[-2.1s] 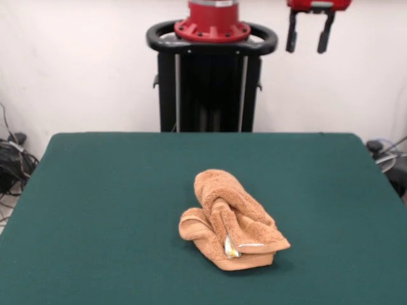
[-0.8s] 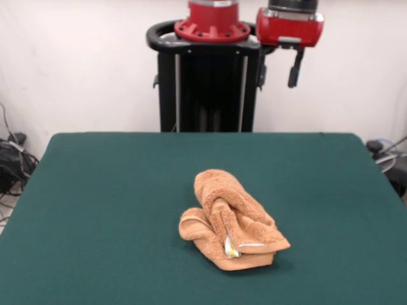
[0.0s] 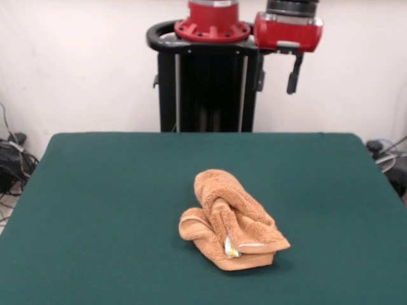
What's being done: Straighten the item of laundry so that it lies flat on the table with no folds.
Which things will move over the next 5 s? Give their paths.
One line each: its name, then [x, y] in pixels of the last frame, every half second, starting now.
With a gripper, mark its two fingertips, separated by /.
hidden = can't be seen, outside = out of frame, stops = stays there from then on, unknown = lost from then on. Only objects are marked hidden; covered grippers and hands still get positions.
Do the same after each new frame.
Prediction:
gripper: [289, 94]/[266, 93] [288, 119]/[265, 117] [286, 134]/[263, 132] [285, 145]/[263, 143] [279, 163]/[255, 159] [275, 185]/[250, 180] [277, 210]/[251, 204] [271, 233]/[246, 227] [272, 238]/[247, 232] [275, 243]/[251, 237] [285, 253]/[260, 247]

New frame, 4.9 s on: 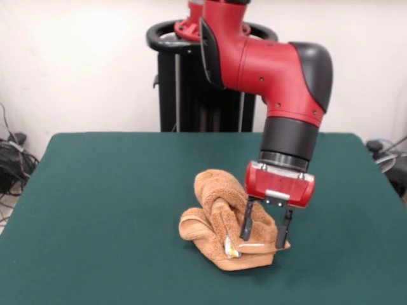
gripper: [277, 247]/[252, 241] [293, 257]/[268, 252] [306, 260]/[280, 255] [321, 258]/[294, 253] [344, 253]/[316, 247] [352, 243]/[326, 236] [343, 236]/[318, 229] [323, 237]/[299, 229] [293, 248]/[270, 240] [289, 250]/[267, 242] [288, 243]/[266, 234]

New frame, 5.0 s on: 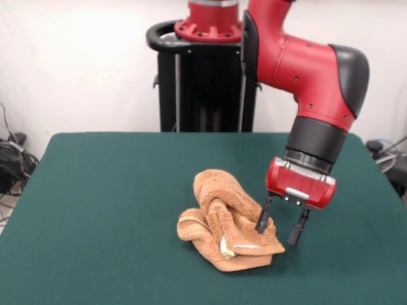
orange towel: [228, 224] [228, 224] [228, 224] [227, 224] [226, 224] [225, 224] [224, 224] [222, 223] [221, 223] [219, 222] [218, 222]
gripper: [288, 243]/[266, 234] [284, 239]/[261, 230] [284, 240]/[261, 231] [282, 244]/[260, 235] [279, 253]/[257, 244] [271, 257]/[250, 247] [267, 257]/[250, 248] [252, 250]/[252, 250] [255, 252]/[247, 248] [256, 257]/[235, 245] [255, 257]/[233, 245]

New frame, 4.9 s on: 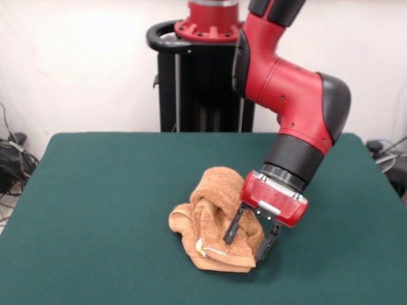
gripper: [254, 257]/[232, 245] [254, 251]/[234, 236] [238, 236]/[223, 218] [232, 239]/[216, 219] [238, 249]/[220, 229] [258, 269]/[238, 253] [276, 260]/[255, 246] [300, 242]/[278, 228] [277, 232]/[258, 218] [253, 232]/[234, 218] [229, 233]/[210, 218]

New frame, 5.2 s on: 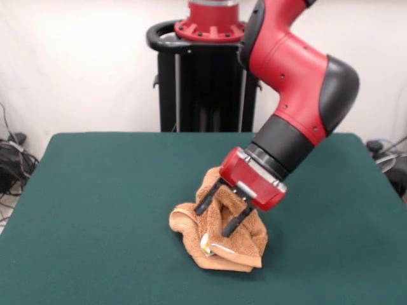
orange towel: [221, 222] [221, 222] [220, 223] [220, 224] [221, 227] [223, 231] stops
gripper: [222, 233]/[203, 218] [209, 235]/[191, 220] [210, 245]/[191, 233] [221, 256]/[201, 245] [232, 259]/[211, 249] [248, 263]/[226, 254] [253, 264]/[231, 256] [254, 266]/[232, 259] [254, 265]/[231, 258] [241, 262]/[241, 262] [241, 261]/[241, 261]

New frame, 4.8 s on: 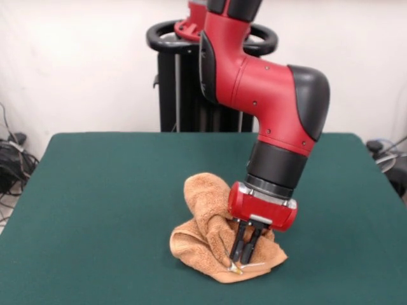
orange towel: [223, 232] [224, 231] [225, 229] [226, 228] [228, 226] [230, 224] stops
gripper: [241, 262]/[241, 262] [242, 255]/[242, 255] [242, 244]/[242, 244] [244, 235]/[244, 235] [254, 221]/[254, 221] [261, 203]/[261, 203] [264, 191]/[264, 191] [264, 188]/[264, 188] [270, 190]/[269, 189] [281, 190]/[259, 186] [281, 188]/[259, 183]

